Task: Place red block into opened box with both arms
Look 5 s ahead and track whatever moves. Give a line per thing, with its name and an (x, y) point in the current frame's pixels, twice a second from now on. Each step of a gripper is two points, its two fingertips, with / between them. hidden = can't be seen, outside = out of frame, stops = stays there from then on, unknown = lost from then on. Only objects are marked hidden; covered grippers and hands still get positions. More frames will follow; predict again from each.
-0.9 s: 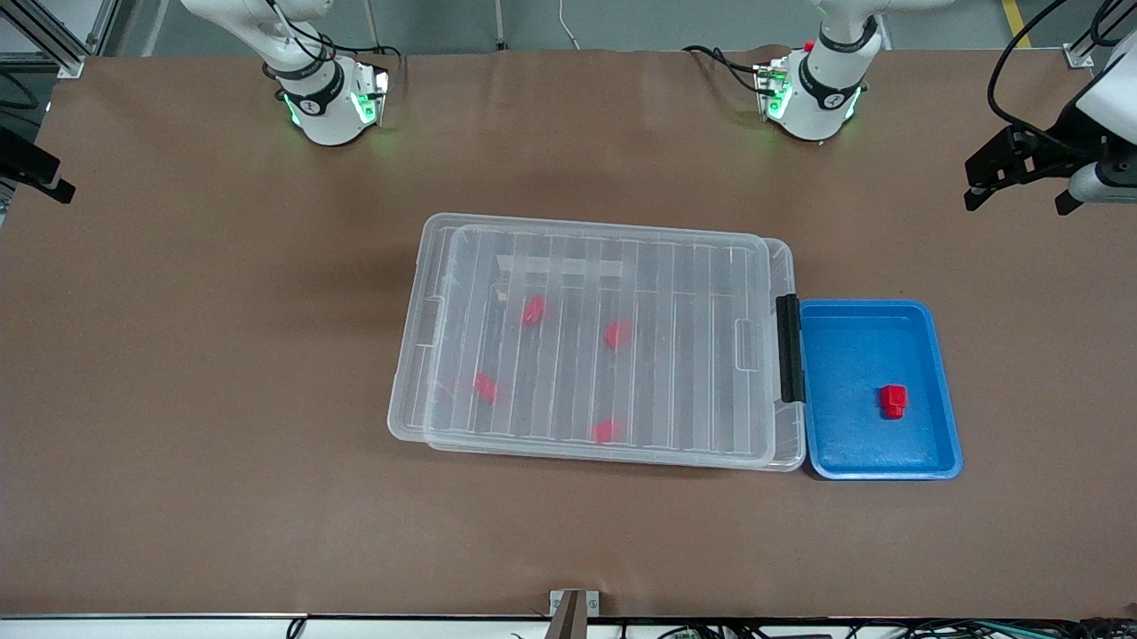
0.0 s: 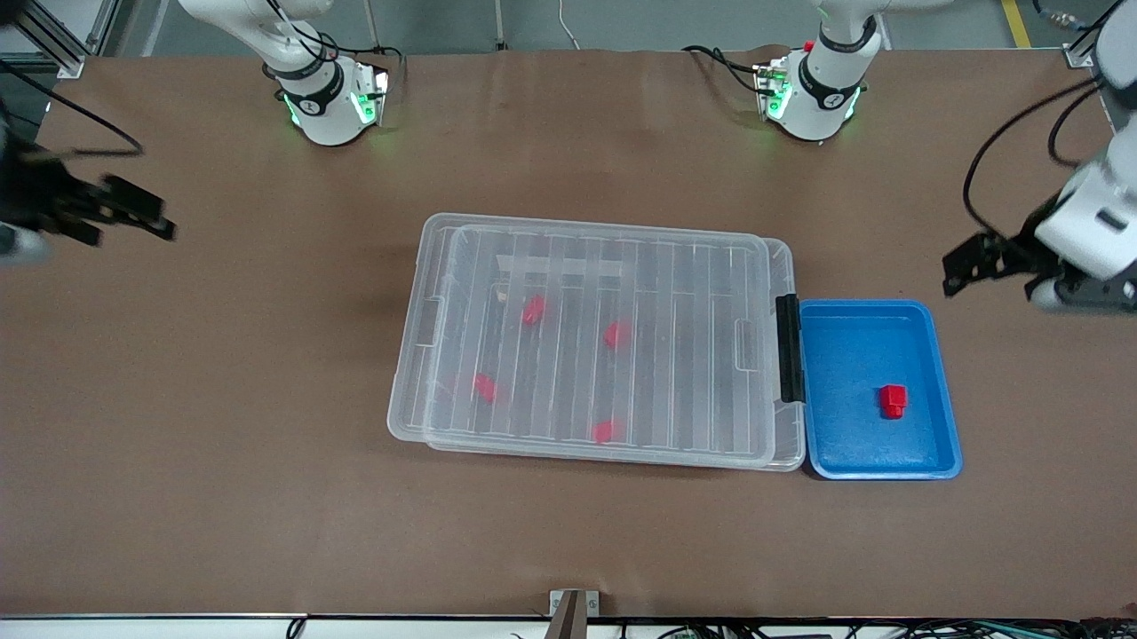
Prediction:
red block: (894, 401) (894, 401) (894, 401) (894, 401) (906, 400) (848, 370) (782, 338) (718, 323) hidden hidden hidden
clear plastic box lid: (588, 337) (588, 337) (588, 337) (588, 337) (588, 337) (560, 337) (528, 337) (499, 335) (486, 335) stops
robot's left gripper: (949, 290)/(1024, 294) (931, 389)/(992, 392) (885, 408)/(936, 412) (881, 401)/(915, 404) (891, 396)/(909, 397) (870, 343)/(891, 342) (758, 311)/(778, 307) (702, 318)/(721, 314) (691, 324)/(709, 322) (683, 334)/(700, 331) (681, 343)/(714, 336)
robot's right gripper: (101, 238)/(170, 233) (305, 330)/(364, 324) (346, 356)/(400, 350) (354, 365)/(408, 359) (359, 366)/(411, 359) (349, 370)/(402, 361) (297, 372)/(350, 362) (268, 370)/(322, 358) (251, 368)/(305, 355) (188, 344)/(253, 348) (37, 234)/(108, 250)

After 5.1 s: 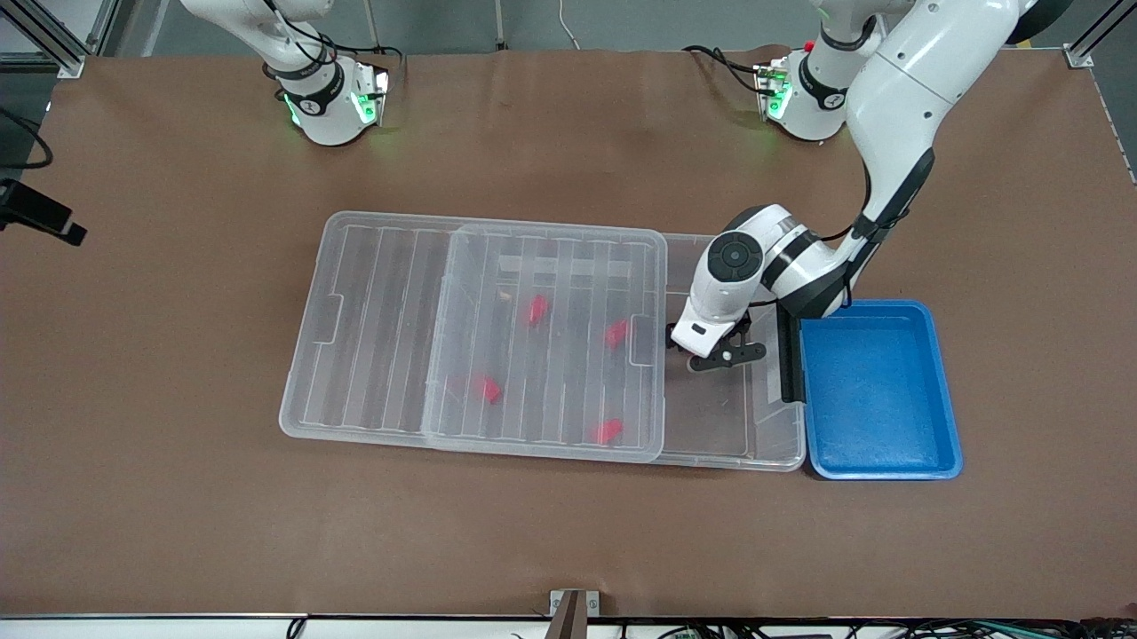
clear plastic box lid: (481, 335) (481, 335) (481, 335) (481, 335) (481, 335) (481, 335) (481, 335) (488, 336) (516, 337) (545, 338) (571, 339)
robot's left gripper: (680, 347)/(720, 338) (687, 345)/(734, 333) (699, 337)/(749, 324) (739, 337)/(798, 321) (856, 335)/(930, 329) (925, 308)/(1012, 308) (1006, 214)/(1095, 213) (980, 163)/(1066, 169) stops
robot's right gripper: (10, 224)/(81, 238) outside/(71, 231) outside/(71, 231) outside/(72, 231) outside/(72, 231) (75, 269)/(110, 266) (237, 345)/(238, 345) (288, 337)/(289, 337) (324, 332)/(325, 332) (366, 328)/(367, 328) (390, 336)/(391, 335)

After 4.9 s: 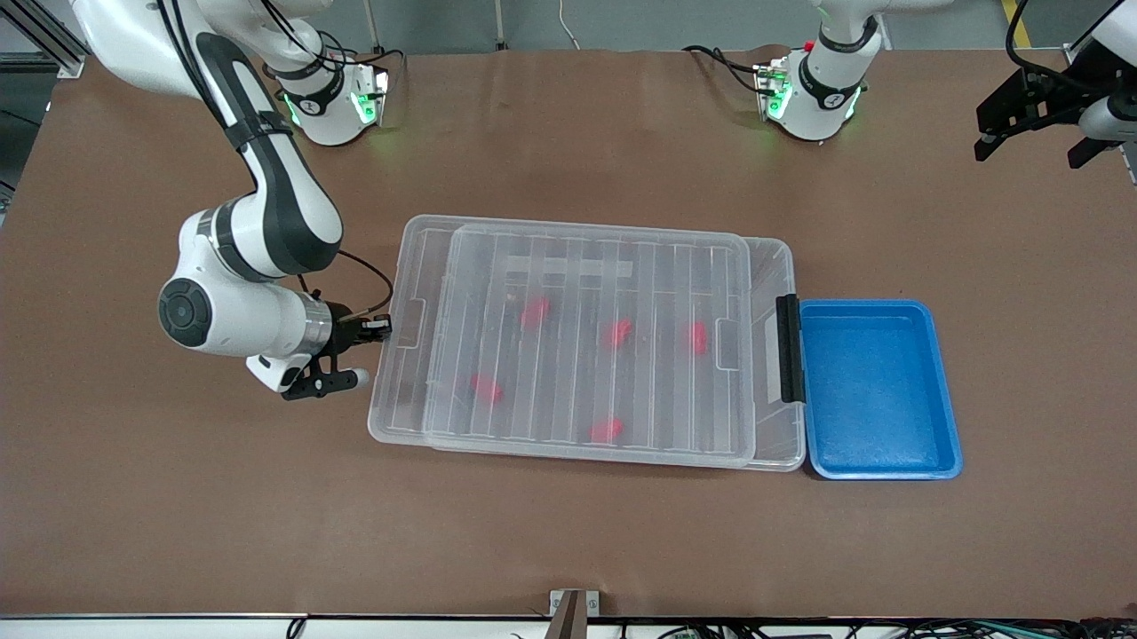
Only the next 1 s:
robot's right gripper: (387, 335)/(388, 334) (400, 338)/(402, 338) (315, 346)/(345, 342)

